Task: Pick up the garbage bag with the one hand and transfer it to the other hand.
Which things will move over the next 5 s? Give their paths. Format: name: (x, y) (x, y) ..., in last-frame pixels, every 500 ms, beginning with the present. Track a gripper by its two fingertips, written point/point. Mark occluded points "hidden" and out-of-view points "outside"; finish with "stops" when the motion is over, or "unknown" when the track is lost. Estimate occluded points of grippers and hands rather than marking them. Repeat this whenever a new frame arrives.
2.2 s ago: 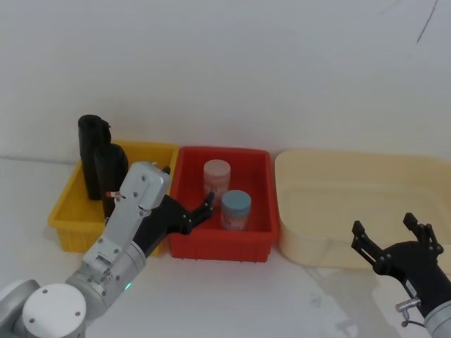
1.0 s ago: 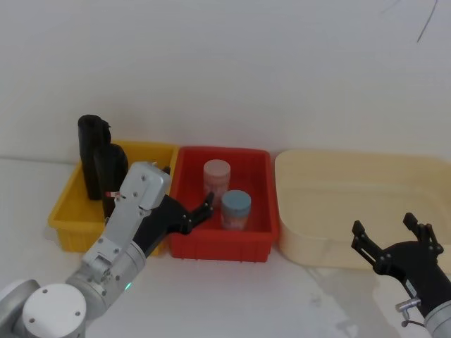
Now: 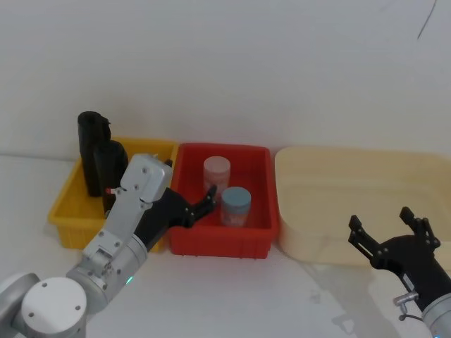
robot's left gripper: (181, 164)/(222, 191) (167, 158)/(213, 187) (91, 162)/(140, 187) (52, 154)/(100, 175) (59, 143)/(103, 161) (79, 143)/(119, 157) (94, 144)/(131, 157) (110, 141)/(145, 154) (120, 140)/(147, 151) (126, 141)/(144, 149) (128, 142)/(142, 148)
robot's right gripper: (352, 224)/(401, 215) (330, 210)/(377, 200) (285, 195)/(332, 183) (252, 188)/(298, 173) (243, 185)/(288, 170) (243, 184)/(287, 169) (244, 181)/(288, 167) (248, 177)/(292, 165) (241, 179)/(284, 166) (226, 185)/(268, 171) (211, 195)/(251, 179)

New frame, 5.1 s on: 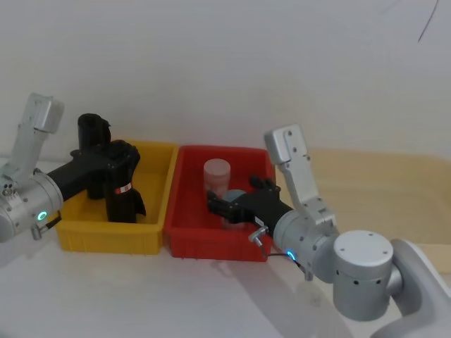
black garbage bag roll: (120, 183) (120, 182) (120, 180) (120, 180) (120, 182) (120, 183) (121, 179) (127, 153) (154, 110) (201, 84) (238, 79)
blue-lidded toothpick jar: (236, 210) (236, 210) (236, 210) (236, 210) (236, 210) (236, 210) (238, 206) (248, 182) (287, 143) (335, 136) (355, 144)
robot's left gripper: (129, 142)/(142, 148) (129, 142)/(142, 148) (129, 142)/(142, 148) (129, 142)/(142, 148) (129, 142)/(142, 148) (129, 142)/(142, 148) (129, 141)/(142, 147) (138, 109)/(152, 116) (164, 61)/(178, 70) (210, 33)/(222, 41) (259, 29)/(270, 35)
robot's right gripper: (209, 196)/(249, 180) (210, 197)/(248, 179) (212, 201)/(250, 182) (214, 208)/(251, 189) (216, 210)/(250, 192) (221, 208)/(245, 195) (222, 208)/(246, 195) (232, 177)/(259, 164) (270, 133)/(300, 121) (323, 124)/(355, 114) (344, 137)/(375, 125)

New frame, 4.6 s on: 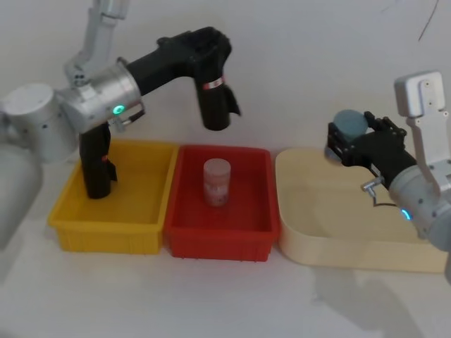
black garbage bag roll: (211, 80) (245, 79) (266, 78) (269, 77) (271, 76) stops
blue-lidded toothpick jar: (345, 136) (357, 146) (364, 159) (362, 175) (360, 191) (356, 199) stops
robot's left gripper: (222, 31)/(234, 38) (265, 29)/(276, 34) (279, 29)/(289, 34) (282, 29)/(292, 35) stops
robot's right gripper: (330, 127)/(362, 117) (347, 138)/(378, 126) (352, 150)/(383, 138) (347, 159)/(392, 141) (342, 145)/(388, 125) (326, 108)/(375, 83) (279, 91)/(325, 60) (252, 102)/(292, 68) (251, 103)/(289, 70) (252, 102)/(289, 70) (249, 99)/(286, 68)

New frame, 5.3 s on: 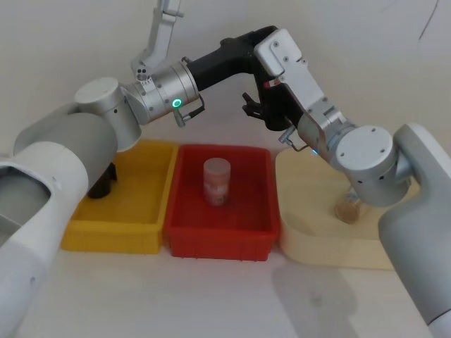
black garbage bag roll: (273, 78) (272, 78) (272, 78) (272, 78) (275, 77) (298, 77) (346, 81) (397, 90) (437, 99) (428, 149) (417, 237)
robot's left gripper: (284, 29)/(294, 35) (284, 29)/(294, 35) (284, 29)/(294, 35) (284, 29)/(294, 35) (280, 27)/(300, 37) (276, 25)/(303, 39) stops
robot's right gripper: (248, 97)/(284, 67) (249, 93)/(280, 66) (254, 87)/(274, 71) (254, 87)/(274, 71) (254, 87)/(274, 70) (275, 83)/(295, 68) (332, 84)/(354, 71) (392, 91)/(417, 79) (415, 103)/(441, 90) (402, 114)/(431, 97) (391, 121)/(434, 96)

